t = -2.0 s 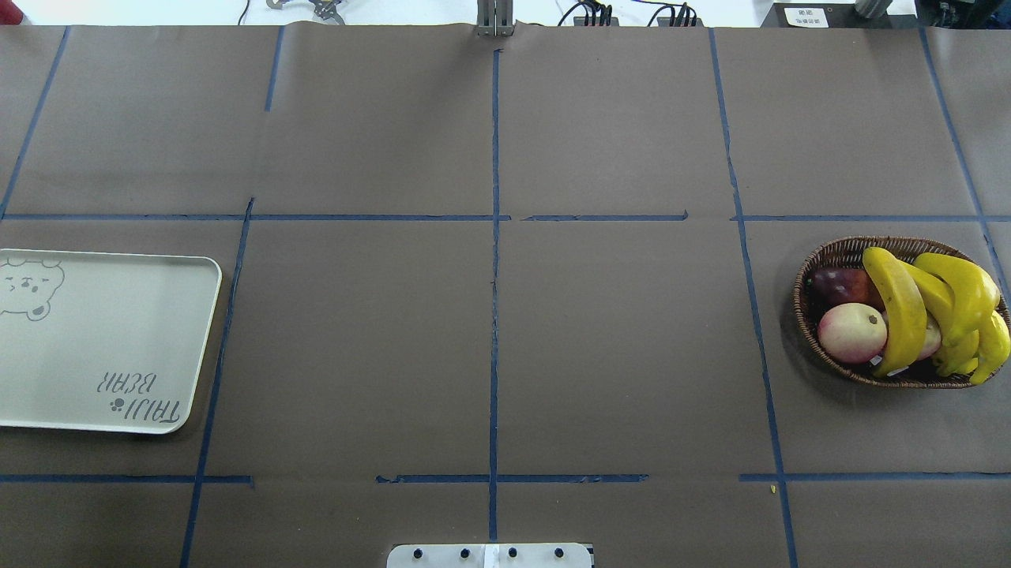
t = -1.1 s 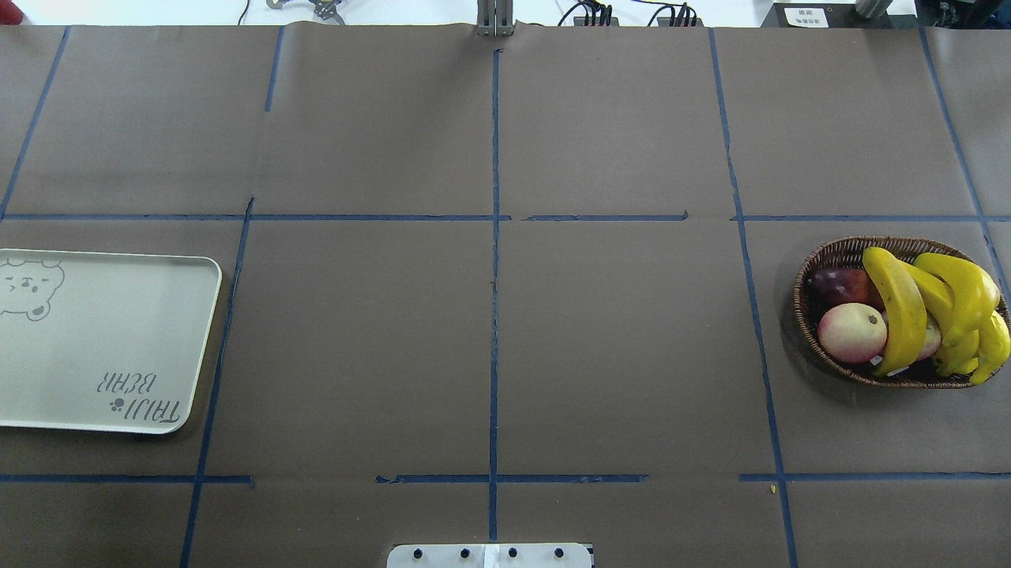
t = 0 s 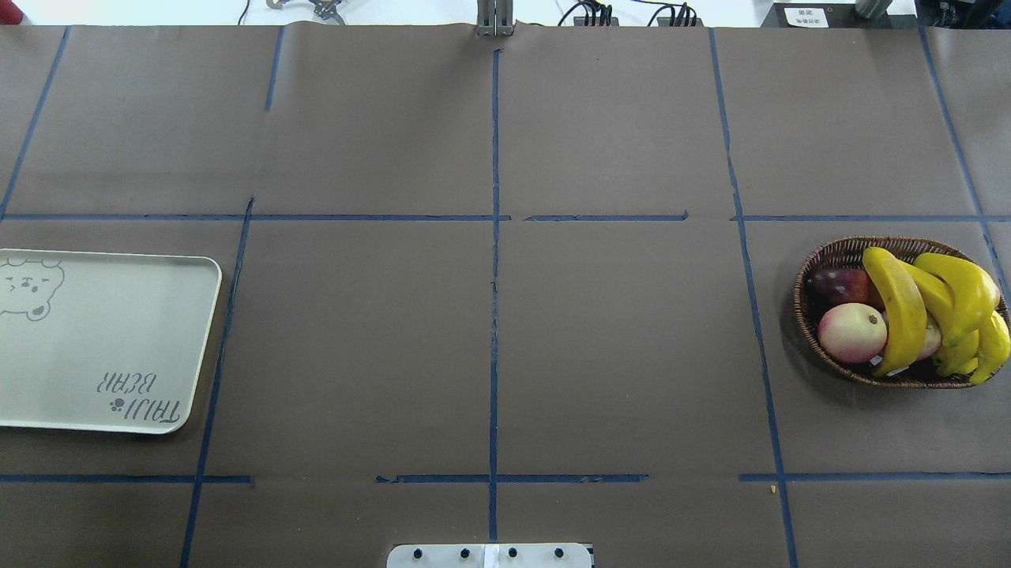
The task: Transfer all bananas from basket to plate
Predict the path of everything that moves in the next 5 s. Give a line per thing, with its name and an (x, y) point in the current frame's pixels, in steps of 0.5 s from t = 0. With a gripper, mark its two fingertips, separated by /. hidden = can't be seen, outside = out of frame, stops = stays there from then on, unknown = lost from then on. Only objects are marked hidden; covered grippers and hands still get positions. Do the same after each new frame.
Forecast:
yellow banana: (965, 290) (965, 290) (965, 290) (965, 290) (965, 290) (966, 290) (968, 290) (974, 292) (981, 228) (989, 153) (862, 136)
robot's right gripper: outside outside outside (990, 217)/outside (967, 246)/outside (959, 264)/outside (948, 282)/outside (953, 288)/(1001, 299) (981, 262)/(1009, 269) outside (870, 124)/(896, 132)

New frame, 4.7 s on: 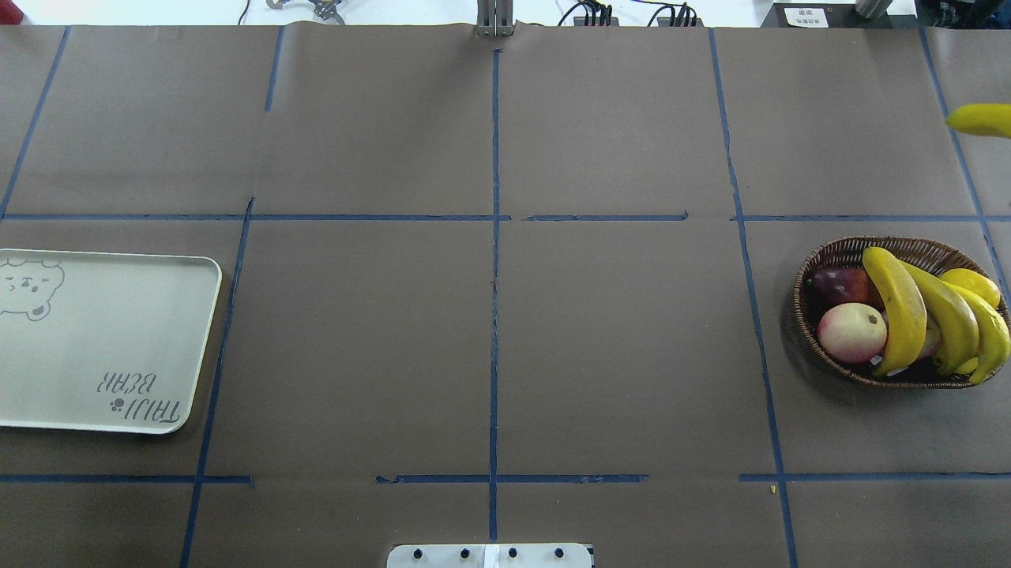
yellow banana: (992, 121) (766, 146) (621, 186) (502, 229) (464, 264) (446, 270) (439, 271) stops
robot's left gripper: outside outside outside/(47, 136) (128, 163)/(159, 122) (268, 166)/(291, 106) (356, 196)/(380, 133) (393, 226)/(419, 166) (412, 246)/(438, 187) (422, 248)/(447, 192) (435, 235)/(446, 211) (432, 237)/(443, 213)
robot's right gripper: (1008, 137)/outside (749, 135)/(775, 143) (574, 179)/(599, 191) (489, 224)/(512, 237) (454, 266)/(478, 276) (432, 271)/(459, 278) (427, 274)/(454, 280) (426, 274)/(453, 280) (425, 275)/(452, 281) (423, 276)/(450, 282) (407, 273)/(470, 287)

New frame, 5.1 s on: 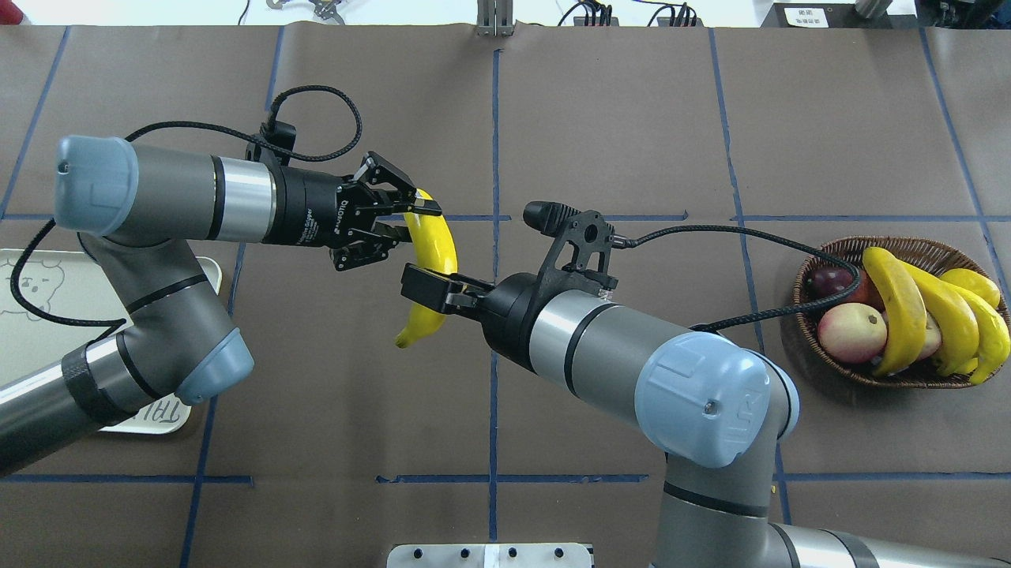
yellow banana: (431, 268) (259, 282) (104, 301) (11, 329) (19, 331) (27, 334) stops
robot's left gripper: (427, 235)/(438, 211) (297, 218)/(311, 200) (98, 277)/(116, 267) (5, 309)/(27, 302) (4, 305)/(32, 296) (6, 290)/(59, 274) (32, 268)/(82, 252) (45, 260)/(94, 245) (52, 255)/(100, 240) stops
robot's right gripper: (408, 273)/(474, 288) (460, 258)/(532, 273) (580, 219)/(651, 224) (688, 194)/(758, 195) (725, 188)/(795, 188) (822, 197)/(891, 190) (944, 249)/(1009, 238) (948, 274)/outside (908, 305)/(970, 307) (890, 323)/(947, 324) (867, 329)/(921, 330)

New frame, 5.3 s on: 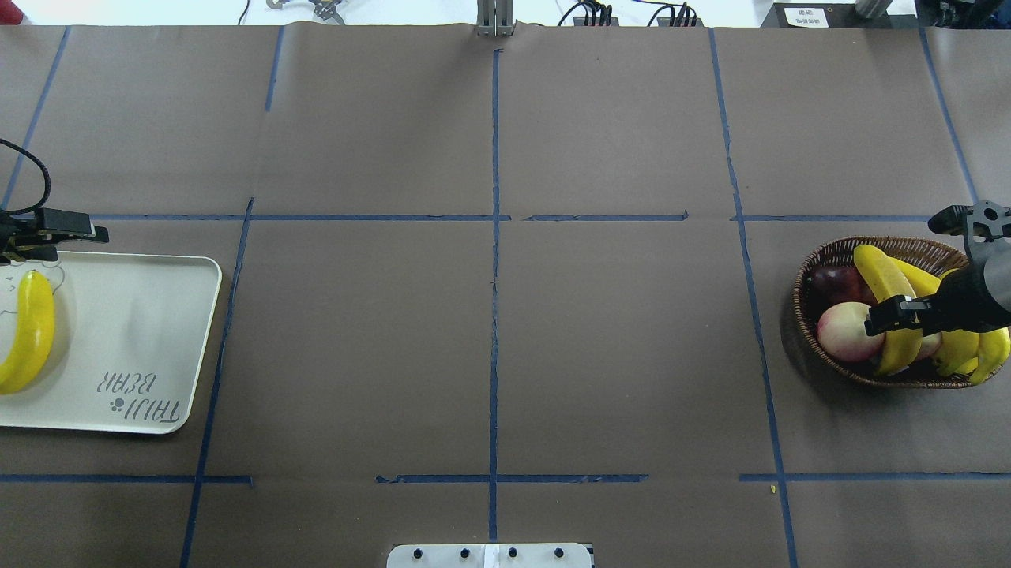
yellow banana: (894, 308) (893, 306) (891, 305) (886, 275) (773, 227) (597, 265) (506, 308) (480, 322) (476, 323) stops
robot's left gripper: (56, 253)/(104, 237) (59, 251)/(107, 234) (59, 251)/(107, 234) (64, 250)/(112, 233) (111, 222)/(156, 203) (190, 182)/(225, 144) (348, 208)/(381, 157) (420, 245)/(458, 195) (454, 275)/(494, 226) (469, 286)/(499, 252) (475, 281)/(490, 264)
robot's right gripper: (867, 329)/(916, 329) (873, 330)/(914, 330) (883, 326)/(907, 326) (885, 299)/(910, 299) (750, 250)/(773, 255) (573, 289)/(597, 296) (474, 350)/(501, 355) (456, 355)/(483, 359) (451, 354)/(478, 358) (451, 352)/(478, 356) (439, 345)/(489, 355)

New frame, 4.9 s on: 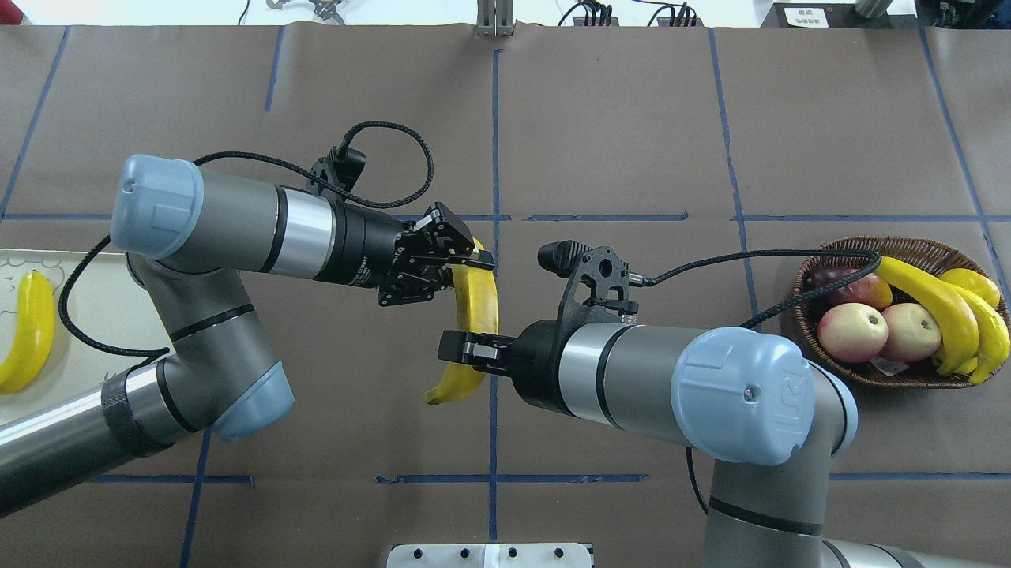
yellow banana: (472, 323) (448, 322) (322, 300) (210, 319) (98, 338) (73, 343) stops
robot's left gripper: (476, 281)/(491, 264) (462, 278)/(478, 261) (327, 259)/(344, 247) (136, 309)/(157, 304) (66, 309)/(88, 306) (52, 307)/(94, 301) (59, 295)/(120, 285) (89, 283)/(148, 272) (104, 276)/(162, 262) (108, 275)/(166, 260) (113, 272)/(170, 258)
robot's right gripper: (445, 347)/(480, 354) (435, 338)/(503, 353) (502, 317)/(568, 335) (591, 284)/(653, 307) (618, 274)/(678, 298) (632, 266)/(692, 289) (787, 256)/(847, 261) (948, 283)/(1002, 273) (963, 294)/(1003, 288) (945, 308)/(985, 302) (932, 312)/(970, 306)

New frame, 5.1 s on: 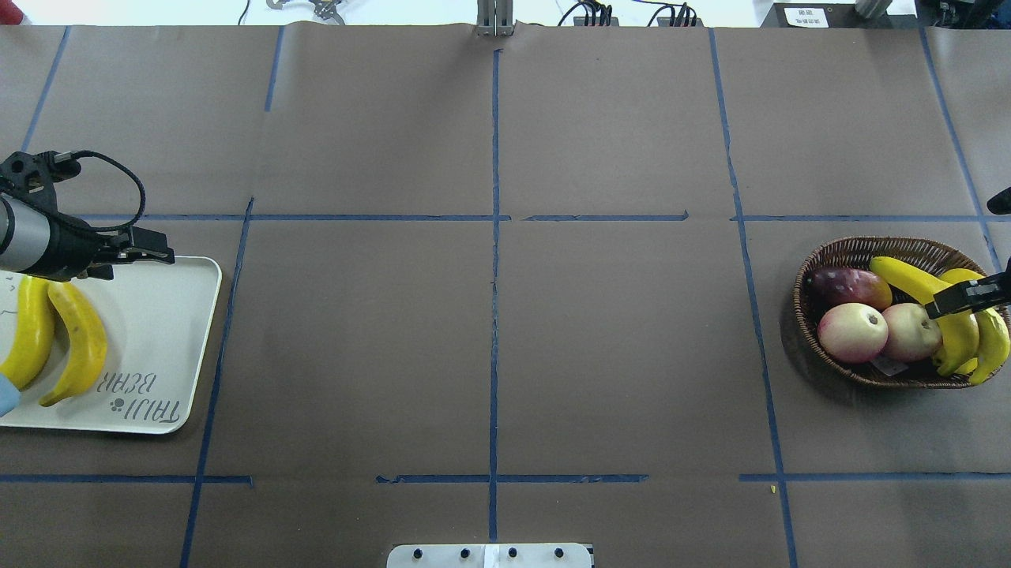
yellow banana: (942, 309) (942, 309) (939, 309) (938, 295) (906, 267) (756, 251) (580, 287) (502, 318) (483, 321) stops
robot's left gripper: (113, 272)/(170, 258) (115, 270)/(172, 256) (117, 269)/(174, 255) (120, 267)/(177, 252) (126, 264)/(183, 250) (198, 239)/(251, 220) (322, 233)/(365, 191) (422, 259)/(461, 205) (445, 275)/(484, 220) (451, 295)/(492, 242) (472, 292)/(498, 260)
robot's right gripper: (929, 312)/(967, 306) (928, 314)/(965, 308) (926, 318)/(960, 312) (928, 315)/(948, 311) (921, 279)/(941, 276) (737, 249)/(757, 252) (566, 295)/(586, 301) (482, 334)/(503, 339) (470, 335)/(492, 340) stops

